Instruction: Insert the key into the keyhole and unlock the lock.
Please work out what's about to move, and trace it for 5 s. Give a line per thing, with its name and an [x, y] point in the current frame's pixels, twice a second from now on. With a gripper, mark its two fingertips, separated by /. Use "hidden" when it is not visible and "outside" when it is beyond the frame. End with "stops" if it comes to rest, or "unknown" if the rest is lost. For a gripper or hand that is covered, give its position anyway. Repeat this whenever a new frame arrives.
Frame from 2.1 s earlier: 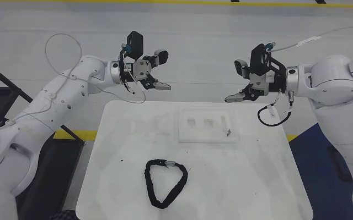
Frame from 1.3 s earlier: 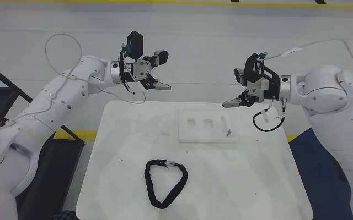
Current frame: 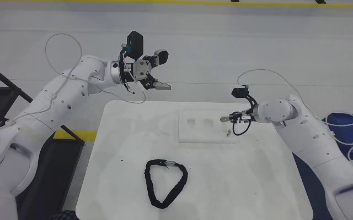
small metal key: [229, 133] [229, 133] [229, 133] [229, 133] [229, 133] [229, 133] [228, 132] [227, 129] [227, 125] [227, 120] [228, 116]
right gripper: [240, 110]/[220, 119] [237, 119]/[218, 126] [236, 119]/[217, 126] [235, 122]/[219, 128] [233, 127]/[222, 130] [231, 131]/[225, 132] [229, 130]/[226, 131] [228, 127]/[226, 128] [229, 122]/[228, 124] [231, 118]/[229, 120] [232, 114]/[231, 117]

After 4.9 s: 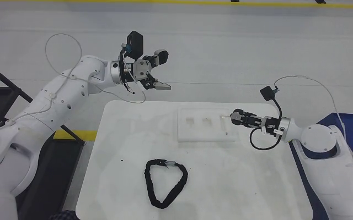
small metal key: [228, 116] [228, 116] [228, 116] [228, 116] [228, 116] [228, 116] [228, 116] [228, 116] [228, 116] [224, 120] [214, 131]
black chain lock: [166, 183] [166, 183] [166, 183] [166, 183] [166, 183] [166, 183] [166, 183] [166, 183] [166, 182] [170, 177] [182, 164]
left gripper: [167, 53]/[171, 87] [166, 62]/[170, 95] [170, 95]/[171, 124] [172, 118]/[171, 146] [174, 124]/[173, 151] [172, 130]/[171, 158] [169, 143]/[167, 171] [171, 149]/[169, 173] [173, 154]/[173, 166] [178, 152]/[179, 156] [189, 144]/[190, 148]
right gripper: [232, 114]/[231, 117] [232, 114]/[231, 117] [232, 114]/[231, 117] [232, 114]/[231, 117] [232, 114]/[231, 117] [232, 114]/[231, 117] [232, 114]/[231, 117] [232, 114]/[231, 117] [232, 114]/[231, 117] [227, 118]/[226, 120] [217, 129]/[216, 131]

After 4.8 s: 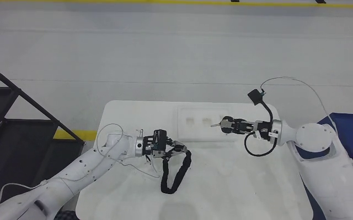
small metal key: [218, 125] [208, 141] [210, 136] [212, 134] [212, 135] [210, 134] [210, 133] [210, 133] [208, 134] [207, 135] [207, 137]
black chain lock: [176, 169] [190, 156] [193, 157] [194, 154] [196, 147] [199, 145] [199, 143] [198, 143] [198, 145] [197, 146] [197, 148]
left gripper: [185, 146]/[186, 150] [195, 141]/[195, 145] [198, 139]/[198, 144] [199, 137]/[199, 142] [201, 135]/[201, 140] [202, 132]/[204, 138] [202, 131]/[204, 137] [202, 131]/[204, 137] [203, 131]/[204, 137] stops
right gripper: [221, 123]/[220, 125] [211, 138]/[210, 141] [214, 133]/[213, 136] [215, 131]/[214, 134] [215, 132]/[214, 134] [214, 132]/[212, 135] [214, 131]/[212, 134] [214, 131]/[212, 134] [212, 133]/[211, 136] [211, 134]/[210, 137] [211, 136]/[209, 139]

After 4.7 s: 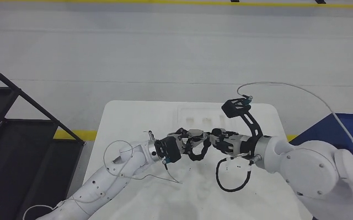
small metal key: [207, 135] [207, 138] [207, 141] [207, 142] [207, 143] [207, 143] [206, 143] [206, 144] [205, 137] [204, 127] [206, 129]
black chain lock: [197, 147] [196, 148] [195, 150] [195, 151] [195, 151] [196, 152] [197, 153] [197, 153] [194, 151] [190, 145] [192, 147]
left gripper: [203, 132]/[204, 137] [203, 135]/[204, 140] [203, 138]/[204, 143] [204, 140]/[204, 145] [204, 141]/[204, 145] [205, 141]/[205, 146] [205, 142]/[204, 146] [205, 142]/[204, 146] [199, 135]/[198, 140] [199, 128]/[199, 133] [201, 130]/[201, 136]
right gripper: [211, 135]/[210, 137] [211, 137]/[209, 140] [211, 140]/[209, 143] [211, 142]/[209, 145] [210, 142]/[209, 146] [210, 142]/[209, 145] [209, 142]/[207, 145] [208, 142]/[206, 145] [208, 135]/[198, 142] [220, 117]/[204, 153] [220, 120]/[202, 153]

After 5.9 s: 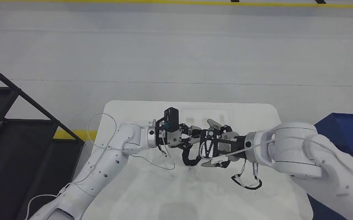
small metal key: hidden hidden hidden [208, 139] [208, 139] [208, 139] [208, 139] [208, 132] [211, 132] [204, 132] [195, 131]
left gripper: [202, 130]/[202, 137] [203, 133]/[203, 139] [203, 135]/[203, 142] [204, 136]/[204, 143] [204, 136]/[204, 143] [204, 136]/[205, 143] [205, 135]/[205, 143] [202, 131]/[203, 138] [203, 131]/[204, 138] [197, 130]/[198, 137] [189, 129]/[189, 134]
right gripper: [207, 120]/[201, 165] [207, 125]/[203, 160] [206, 130]/[205, 154] [206, 133]/[206, 149] [207, 135]/[207, 142] [208, 136]/[207, 139] [209, 135]/[205, 139] [224, 116]/[209, 144] [218, 121]/[206, 149] [213, 131]/[207, 147] [211, 141]/[209, 142]

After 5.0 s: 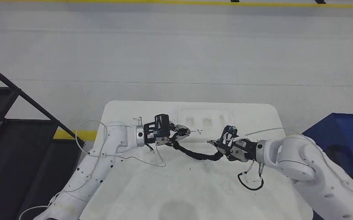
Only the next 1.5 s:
small metal key: [195, 131] [197, 151] [199, 171] [200, 183]
black chain lock: [195, 148] [195, 156] [194, 163] [194, 168]
left gripper: [189, 129]/[189, 134] [188, 122]/[187, 138] [187, 115]/[185, 141] [186, 111]/[184, 144]
right gripper: [211, 141]/[209, 142] [216, 130]/[211, 145] [221, 120]/[212, 147] [224, 113]/[213, 148]

